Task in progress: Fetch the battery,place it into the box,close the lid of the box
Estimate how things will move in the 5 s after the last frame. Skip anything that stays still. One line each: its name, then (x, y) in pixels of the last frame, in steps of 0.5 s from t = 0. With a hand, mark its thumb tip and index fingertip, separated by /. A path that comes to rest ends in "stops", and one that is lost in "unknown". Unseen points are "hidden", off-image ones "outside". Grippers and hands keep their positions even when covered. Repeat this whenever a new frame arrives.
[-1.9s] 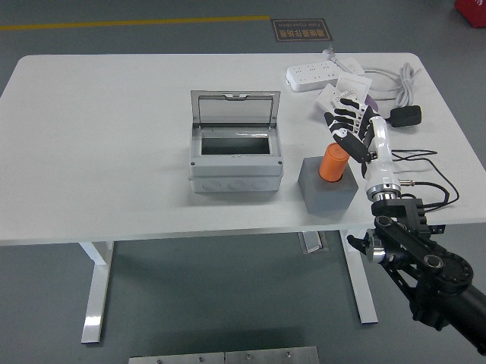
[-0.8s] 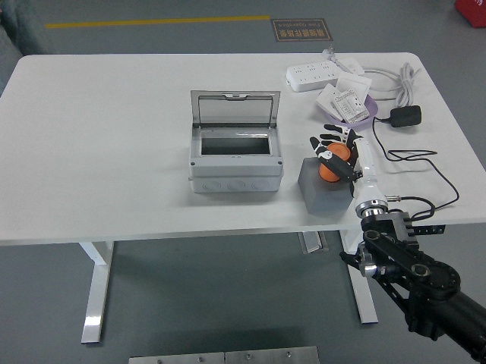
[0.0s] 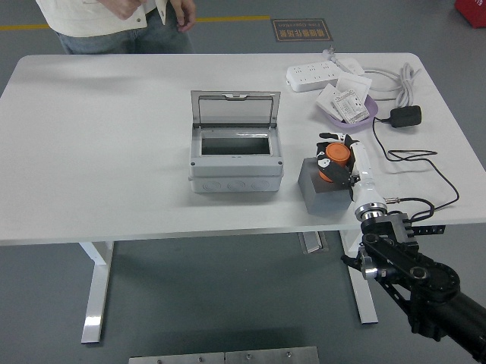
orange cylindrical battery: (333, 163) (334, 164) (333, 158) (330, 147) (310, 137) (282, 138) (255, 132) (245, 130) (243, 131) (239, 130) (239, 146)
black and white robot hand: (319, 146)/(320, 136) (321, 149)/(319, 142) (318, 140)/(315, 134) (313, 127)/(310, 121) (288, 122)/(283, 115) (256, 133)/(251, 127) (229, 134)/(223, 125) (220, 133)/(214, 124) (218, 132)/(212, 124) (213, 131)/(207, 122) (200, 136)/(205, 121)
human hand on the left: (141, 4)/(128, 17) (131, 40)/(120, 41) (180, 93)/(169, 100) (199, 117)/(190, 123) (203, 121)/(192, 122) (204, 120)/(192, 120) (204, 120)/(193, 118) stops
human hand on the right: (181, 24)/(181, 30) (257, 73)/(260, 78) (263, 110)/(278, 113) (262, 119)/(278, 121) (260, 118)/(277, 120) stops

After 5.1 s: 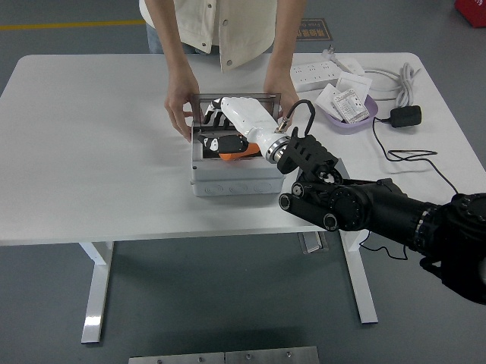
orange cylindrical battery: (239, 150) (228, 153) (224, 154) stops
transparent box lid: (236, 111) (236, 111) (236, 111) (236, 111) (236, 111) (236, 111) (236, 118) (236, 122) (237, 127) (237, 140) (237, 144)
black and white robot hand: (197, 137)/(205, 121) (194, 134)/(204, 115) (199, 109)/(210, 92) (214, 89)/(226, 74) (211, 90)/(222, 63) (213, 110)/(222, 83) (209, 128)/(217, 99) (205, 143)/(210, 112) (203, 150)/(207, 120) (206, 156)/(211, 128) (232, 145)/(238, 118)
human hand on the left: (204, 121)/(194, 115) (204, 121)/(194, 115) (204, 121)/(194, 115) (204, 121)/(194, 115) (204, 121)/(194, 115) (204, 121)/(194, 115) (203, 121)/(194, 115) (202, 121)/(193, 115) (202, 121)/(194, 115) (203, 123)/(194, 115) (176, 74)/(178, 89)
human hand on the right: (259, 118)/(277, 117) (259, 118)/(277, 117) (259, 118)/(277, 117) (259, 119)/(277, 116) (259, 119)/(277, 116) (260, 119)/(277, 116) (262, 118)/(277, 116) (267, 116)/(277, 115) (267, 116)/(277, 115) (267, 118)/(275, 116) (249, 93)/(267, 99)

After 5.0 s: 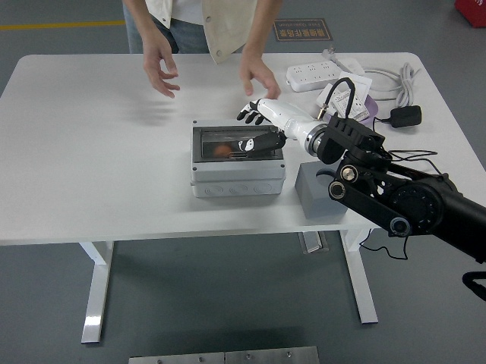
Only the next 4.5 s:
black and white robot hand: (232, 145)/(238, 118) (255, 111)/(264, 82) (301, 89)/(304, 76) (341, 88)/(335, 85) (336, 102)/(344, 80) (323, 115)/(335, 86) (324, 113)/(338, 86) (326, 113)/(339, 86) (320, 114)/(332, 89) (307, 127)/(319, 102)
human hand on the left: (176, 74)/(178, 89) (40, 50)/(32, 55) outside outside outside outside outside outside outside outside

